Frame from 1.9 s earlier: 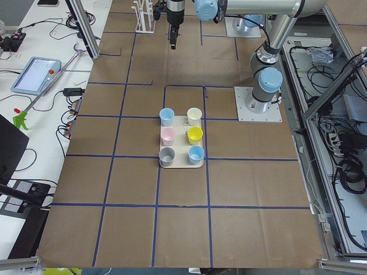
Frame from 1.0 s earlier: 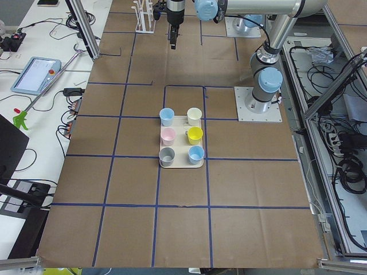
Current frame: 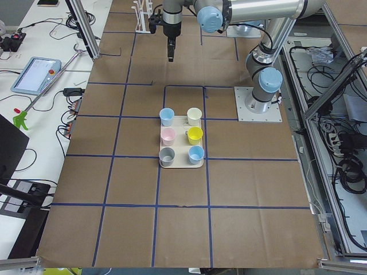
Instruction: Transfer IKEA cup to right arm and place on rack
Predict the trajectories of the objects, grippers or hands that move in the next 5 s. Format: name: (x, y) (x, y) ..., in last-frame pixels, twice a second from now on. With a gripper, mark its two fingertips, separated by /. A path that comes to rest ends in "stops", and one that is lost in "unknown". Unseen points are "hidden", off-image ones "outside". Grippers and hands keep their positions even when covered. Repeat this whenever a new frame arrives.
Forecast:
light blue cup: (167, 117) (167, 117) (167, 117) (167, 117) (167, 117) (167, 117) (167, 117) (165, 105) (161, 89) (158, 73) (149, 55)
robot's left gripper: (171, 61)/(172, 49) (172, 81)/(173, 67) (168, 92)/(169, 79) (163, 107)/(164, 94) (164, 114)/(166, 101) (167, 116)/(168, 104) (167, 114)/(167, 109) (166, 108)/(166, 108) (165, 93)/(165, 92) (159, 64)/(159, 64) (147, 40)/(147, 40)
robot's right gripper: (185, 0)/outside (183, 0)/outside (171, 2)/outside (168, 3)/outside (167, 0)/(168, 1) outside/(173, 4) outside/(177, 5) outside/(178, 1) outside/(178, 0) outside/(181, 6) outside/(182, 7)

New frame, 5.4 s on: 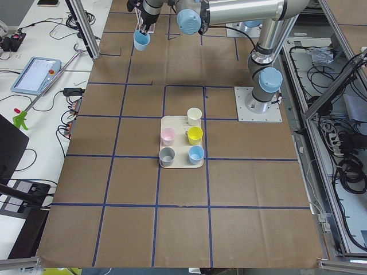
light blue cup: (142, 40) (148, 22) (157, 19) (165, 19) (169, 18) stops
robot's left gripper: (146, 22)/(146, 22) (159, 16)/(160, 16) (171, 18)/(171, 18) (175, 17)/(176, 17) stops
robot's right gripper: outside/(182, 10) outside/(182, 12) (175, 2)/(182, 15) (175, 3)/(183, 16) (174, 4)/(183, 17) (173, 5)/(181, 17) (169, 9)/(178, 21) (165, 12)/(175, 24) (164, 12)/(173, 24) stops

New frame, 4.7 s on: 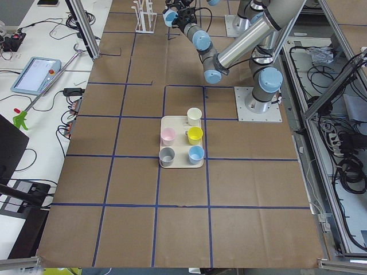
light blue cup: (170, 17) (170, 17) (170, 17) (165, 12) (154, 4) (147, 1) hidden hidden hidden (133, 0) (134, 1)
robot's left gripper: (177, 16)/(177, 16) (176, 16)/(177, 16) (170, 16)/(180, 12) (163, 23)/(177, 15) (149, 38)/(159, 27) (142, 55)/(146, 42) (162, 52)/(162, 40) (173, 48)/(172, 36) (183, 61)/(182, 48) (194, 86)/(193, 73) (196, 100)/(195, 86)
robot's right gripper: (164, 15)/(171, 23) (164, 14)/(171, 23) (164, 14)/(171, 23) (160, 11)/(167, 20) outside/(154, 4) outside outside outside outside outside outside

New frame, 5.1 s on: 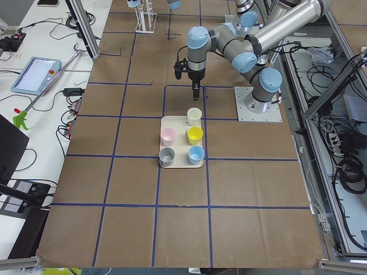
light blue cup: (134, 2) (134, 7) (134, 12) stops
cream cup: (194, 116) (194, 116) (194, 116) (194, 116) (182, 104) (168, 90) (156, 67) (147, 38) (143, 17) (153, 17) (164, 20)
robot's left gripper: (196, 104)/(196, 90) (198, 113)/(198, 100) (197, 116)/(197, 104) (195, 116)/(195, 108) (189, 111)/(190, 110) (172, 87)/(172, 86) (151, 53)/(151, 53) (145, 24)/(145, 23) (151, 11)/(151, 11) (166, 17)/(166, 17) (172, 19)/(172, 19)
robot's right gripper: outside (130, 3)/outside (131, 5)/outside (129, 1)/outside outside outside outside outside outside outside outside/(172, 3)

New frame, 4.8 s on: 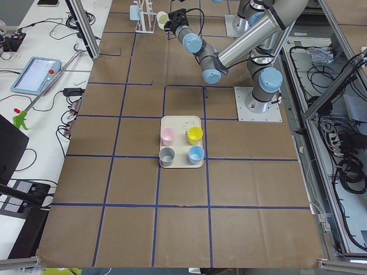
robot's left gripper: (170, 19)/(171, 19) (173, 20)/(174, 20) (173, 20)/(174, 20) (173, 20)/(174, 20) (173, 20)/(174, 20) (173, 20)/(174, 20) (173, 20)/(174, 20) (173, 20)/(174, 20) (173, 20)/(174, 19) (170, 20)/(176, 18) (164, 23)/(178, 17)
robot's right gripper: outside outside/(175, 12) (169, 7)/(178, 18) (168, 9)/(178, 19) (167, 10)/(178, 21) (163, 12)/(174, 23) (160, 15)/(172, 25) (160, 16)/(171, 26) stops

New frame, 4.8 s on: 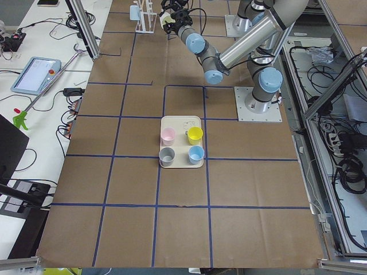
cream cup: (167, 21) (158, 14) (148, 8) hidden hidden hidden hidden hidden hidden hidden hidden
robot's left gripper: (166, 22)/(180, 16) (157, 31)/(171, 23) (142, 50)/(150, 36) (144, 67)/(147, 53) (163, 58)/(163, 46) (171, 50)/(171, 39) stops
robot's right gripper: (161, 18)/(169, 25) (158, 16)/(166, 24) (143, 5)/(150, 13) outside outside outside outside outside outside outside outside

